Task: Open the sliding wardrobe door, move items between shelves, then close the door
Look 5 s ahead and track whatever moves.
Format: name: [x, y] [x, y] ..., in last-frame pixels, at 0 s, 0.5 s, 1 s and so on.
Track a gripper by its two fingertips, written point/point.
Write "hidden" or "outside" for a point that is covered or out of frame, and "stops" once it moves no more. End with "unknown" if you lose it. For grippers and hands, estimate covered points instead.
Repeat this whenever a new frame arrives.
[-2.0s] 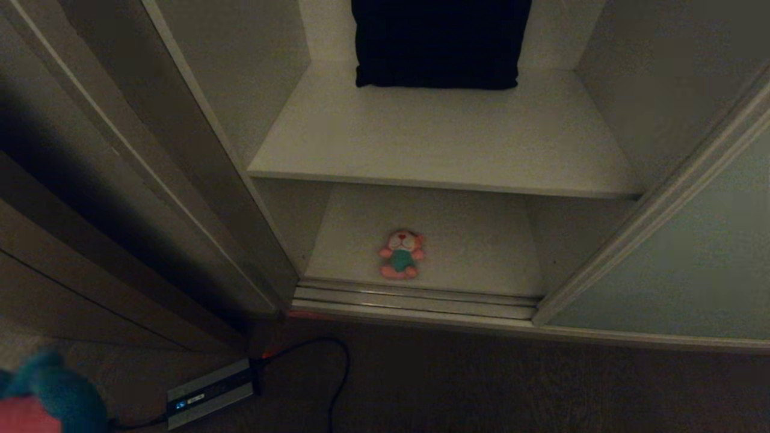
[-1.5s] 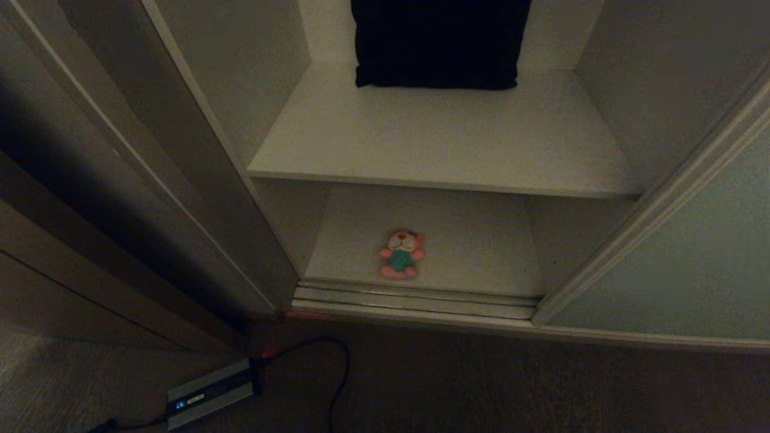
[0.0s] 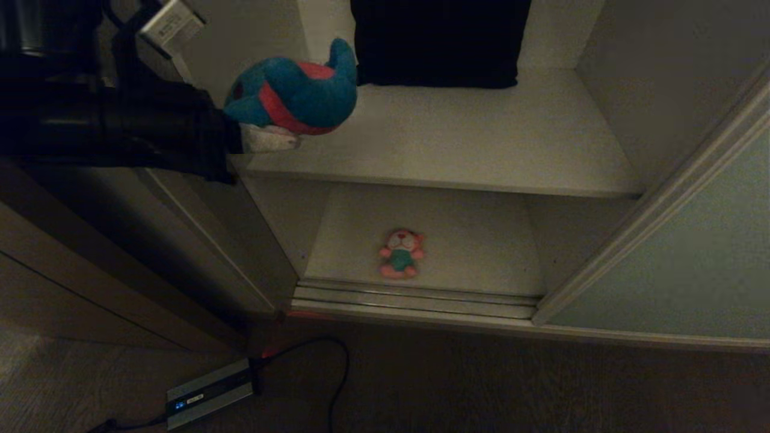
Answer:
blue koala plush with pink shirt: [292, 94] [311, 109] [330, 124] [333, 114] [334, 112] [337, 120] [340, 127] [340, 131] stops
black gripper with taped fingers: [300, 141]/[290, 132] [318, 149]/[310, 141] [337, 158]/[329, 149] [344, 144]/[337, 137] [351, 139]/[343, 132] [360, 141]/[348, 138] [369, 124]/[351, 133] [348, 107]/[335, 117] [309, 136]/[303, 143] outside outside

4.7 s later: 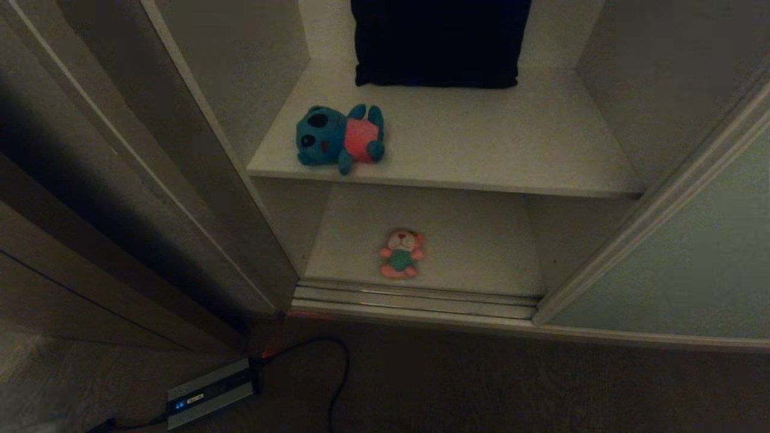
blue koala plush with pink shirt: [340, 137] [340, 137] [340, 137] [340, 137] [339, 132] [334, 116] [322, 82] [304, 42] [278, 13] [255, 5] hidden
pink panther plush with green shirt: [402, 253] [402, 253] [402, 253] [402, 253] [402, 249] [402, 239] [402, 220] [403, 200] [403, 179] [405, 155] [406, 128]

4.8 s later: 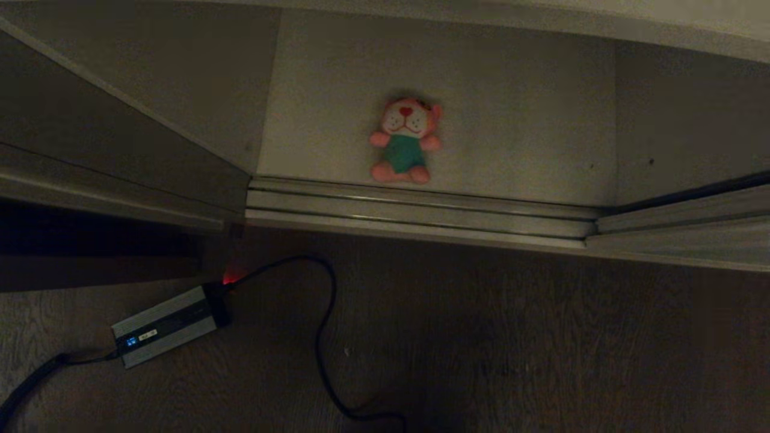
pink panther plush with green shirt: [405, 140] [407, 111] [407, 103] [408, 96] stops
black gripper with taped fingers: outside outside outside outside outside [81, 411]/[78, 395] [172, 319]/[159, 294] [255, 285]/[238, 270] [330, 281]/[311, 270] [394, 250]/[376, 246] [425, 185]/[398, 182]

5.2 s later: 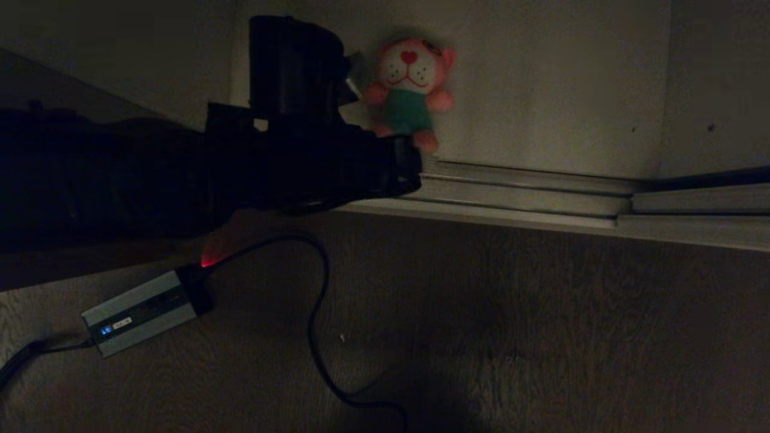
pink panther plush with green shirt: [408, 96] [406, 88] [403, 70] [410, 56] [437, 60] [436, 59] [432, 58] [434, 58] [437, 59] [436, 61] [438, 75]
black gripper with taped fingers: [437, 159]/[407, 156] [421, 135]/[390, 130] [420, 124]/[390, 117] [423, 106]/[394, 101] [423, 115]/[396, 111] [425, 108]/[398, 104] [428, 98]/[401, 94] [440, 90]/[410, 86] [444, 88]/[418, 84] [433, 88]/[422, 86] [428, 95]/[422, 95]

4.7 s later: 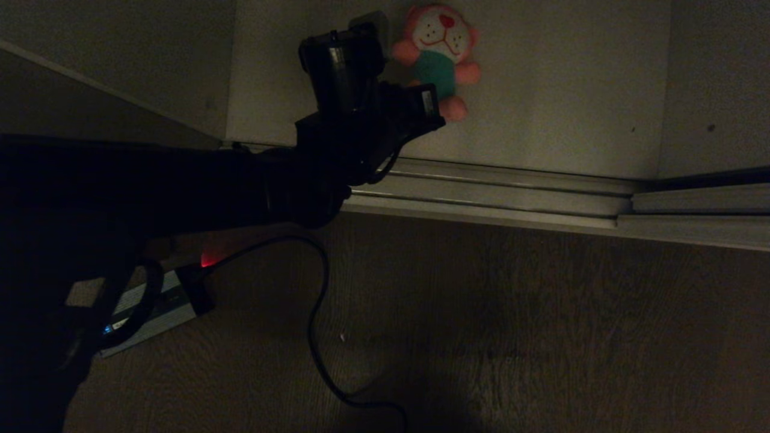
pink panther plush with green shirt: [436, 63] [436, 90] [373, 171] [319, 231] [263, 244] [181, 269] [127, 323] [76, 345] [69, 367] [95, 391] [114, 397]
black gripper with taped fingers: [428, 84]/[422, 84] [422, 109]/[416, 109] [340, 195]/[334, 192] [275, 263]/[268, 260] [214, 279]/[207, 276] [122, 308]/[116, 306] [46, 388]/[40, 386] outside outside outside outside

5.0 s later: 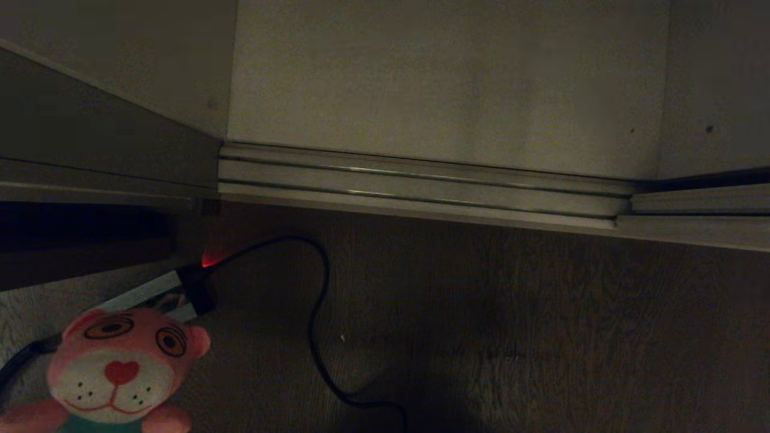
blue koala plush with pink shirt: hidden hidden hidden hidden hidden [274, 7] [294, 27] [314, 67] [330, 103] [339, 132] [339, 132]

